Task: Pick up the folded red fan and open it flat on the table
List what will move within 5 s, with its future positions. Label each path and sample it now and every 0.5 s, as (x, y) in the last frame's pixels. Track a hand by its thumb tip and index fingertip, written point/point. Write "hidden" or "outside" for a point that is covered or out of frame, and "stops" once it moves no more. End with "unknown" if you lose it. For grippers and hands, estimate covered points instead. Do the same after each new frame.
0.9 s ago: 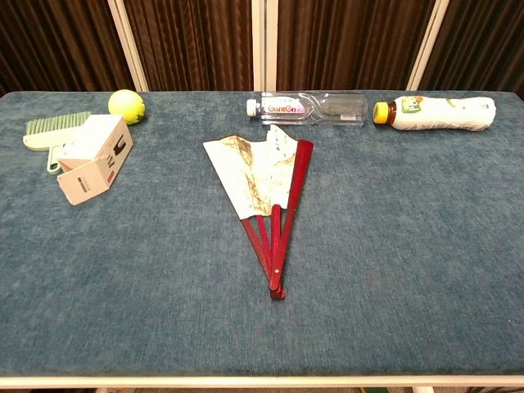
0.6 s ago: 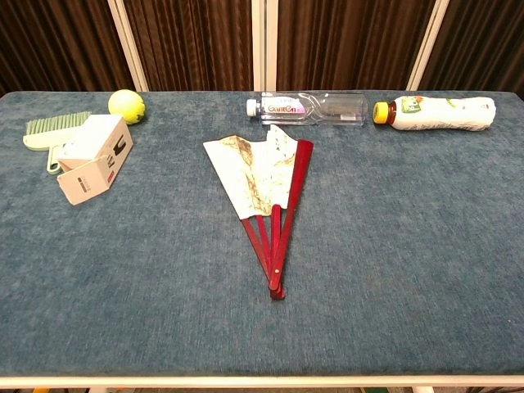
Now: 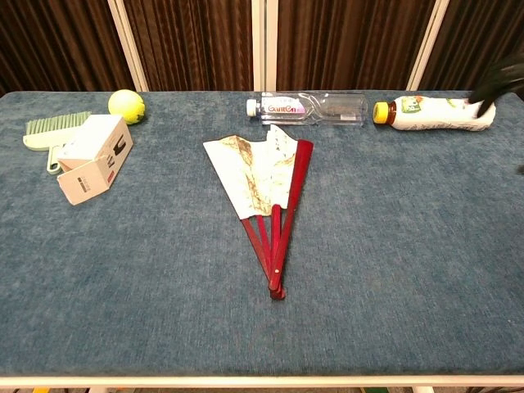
red folding fan: (264, 191) (264, 191) (260, 186) (254, 181) (246, 179) (241, 162) (254, 100) (274, 13) (250, 15) (223, 23) (226, 34)
left robot hand: outside outside outside outside outside outside outside (71, 112)/(97, 38) (178, 84)/(187, 31) (206, 70)/(195, 39) (178, 60)/(159, 52)
right robot hand: (518, 171)/(477, 115) (336, 182)/(307, 147) (295, 192)/(277, 164) (289, 189)/(272, 161) (279, 189)/(258, 162) (269, 158)/(258, 151) (264, 102)/(251, 90) outside outside outside outside

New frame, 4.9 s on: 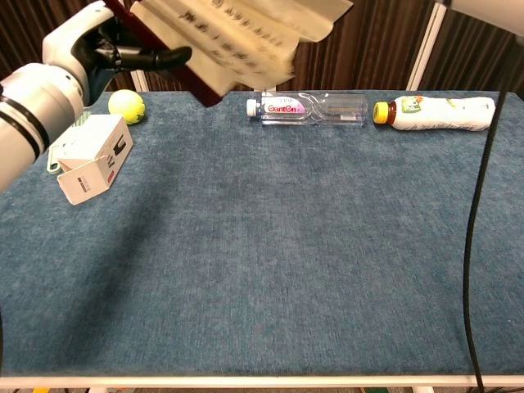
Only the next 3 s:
red folding fan: (219, 31) (253, 43) (279, 70) (297, 124) (317, 182) (322, 196) (323, 197)
left robot hand: (189, 53)/(170, 47) (131, 86)/(116, 74) (101, 117)/(87, 102) (121, 150)/(114, 129) (142, 189)/(171, 113) (116, 182)/(154, 84) outside
right robot hand: outside outside (418, 45)/(405, 28) (458, 114)/(439, 98) (477, 199)/(435, 125) (515, 171)/(467, 112) outside

